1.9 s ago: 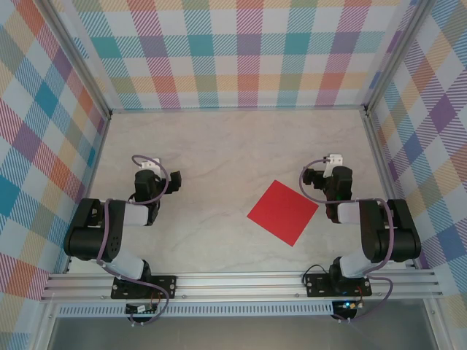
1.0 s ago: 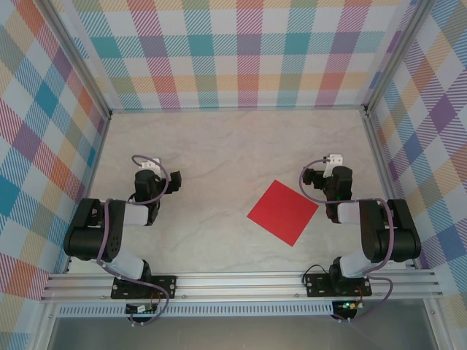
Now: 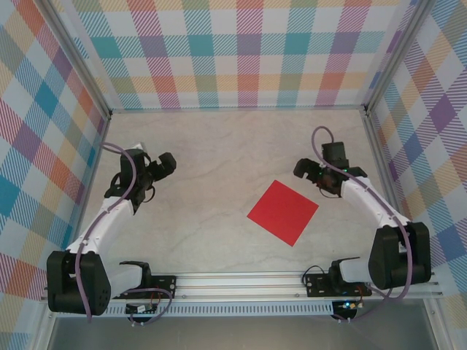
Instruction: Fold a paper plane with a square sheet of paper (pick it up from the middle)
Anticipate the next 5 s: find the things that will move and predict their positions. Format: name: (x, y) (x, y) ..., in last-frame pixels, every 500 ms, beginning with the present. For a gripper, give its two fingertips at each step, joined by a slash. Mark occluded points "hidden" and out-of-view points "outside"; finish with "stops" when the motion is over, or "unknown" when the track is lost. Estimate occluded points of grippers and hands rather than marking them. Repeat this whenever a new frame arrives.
red square sheet of paper: (283, 212) (277, 210) (270, 207) (265, 205) stops
robot's left gripper: (147, 169)/(169, 159) (153, 176)/(174, 165) (155, 177)/(176, 166) (156, 177)/(177, 166) (157, 176)/(178, 165) stops
robot's right gripper: (299, 170)/(322, 181) (267, 186)/(291, 192) (257, 191)/(281, 197) (231, 189)/(255, 191) (251, 197)/(277, 195) (252, 205)/(277, 202) stops

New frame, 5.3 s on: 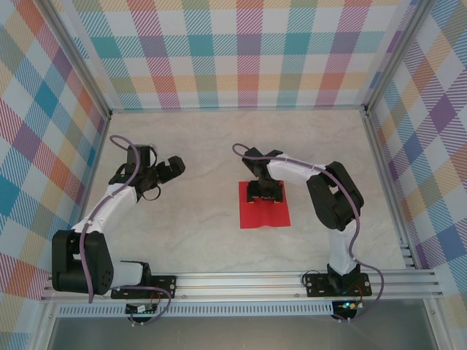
red square sheet of paper: (264, 204) (246, 197) (236, 193) (239, 198) (241, 201) stops
robot's left gripper: (160, 177)/(181, 166) (169, 177)/(186, 166) (198, 192)/(208, 185) (207, 193)/(216, 187) (224, 195)/(230, 191) (235, 197)/(235, 197) (234, 196)/(235, 196) (235, 193)/(236, 193) (233, 193)/(237, 191) (230, 188)/(235, 187) (229, 189)/(234, 187)
robot's right gripper: (255, 201)/(273, 201) (239, 193)/(246, 195) (233, 189)/(237, 192) (237, 196)/(242, 198) (240, 198)/(246, 200) (240, 198)/(246, 200) (241, 195)/(252, 200) (246, 196)/(254, 199) stops

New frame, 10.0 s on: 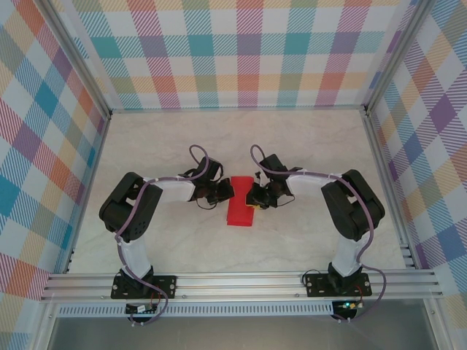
robot's right gripper: (247, 204)/(250, 205) (248, 205)/(250, 206) (250, 213)/(252, 214) (247, 215)/(250, 216) (249, 219)/(251, 220) (250, 223)/(252, 224) (249, 212)/(251, 212) (246, 190)/(248, 191) (250, 192)/(252, 193) (250, 188)/(252, 189) (250, 180)/(253, 181)

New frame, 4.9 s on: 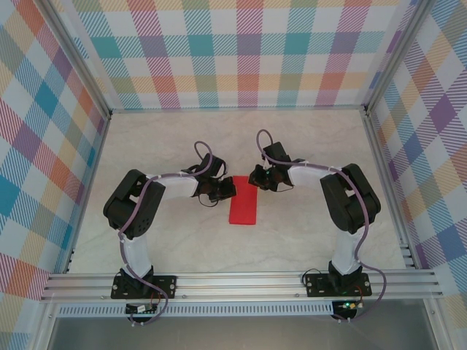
robot's left gripper: (235, 195)/(235, 195) (235, 195)/(235, 195) (235, 195)/(235, 195) (233, 195)/(234, 195) (233, 189)/(234, 189) (241, 187)/(242, 186) (242, 185)/(243, 185) (241, 185)/(242, 185) (248, 182)/(248, 182) stops
robot's right gripper: (250, 182)/(252, 183) (254, 181)/(256, 182) (252, 177)/(254, 178) (251, 181)/(253, 182) (239, 186)/(241, 187) (250, 185)/(252, 186) (248, 190)/(250, 190) (244, 193)/(246, 193) (248, 195)/(250, 196) stops

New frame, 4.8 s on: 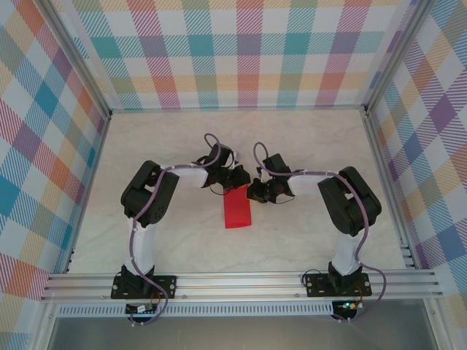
robot's left gripper: (250, 183)/(251, 182) (248, 184)/(248, 184) (247, 184)/(248, 184) (247, 184)/(247, 184) (247, 184)/(248, 184) (228, 177)/(235, 173) (211, 196)/(220, 191) (215, 207)/(225, 200) (222, 217)/(231, 210) (226, 220)/(231, 216) (230, 214)/(232, 212)
robot's right gripper: (247, 198)/(248, 198) (246, 198)/(248, 198) (246, 205)/(248, 206) (248, 219)/(250, 219) (254, 224)/(256, 224) (245, 197)/(250, 198) (237, 185)/(246, 187) stops

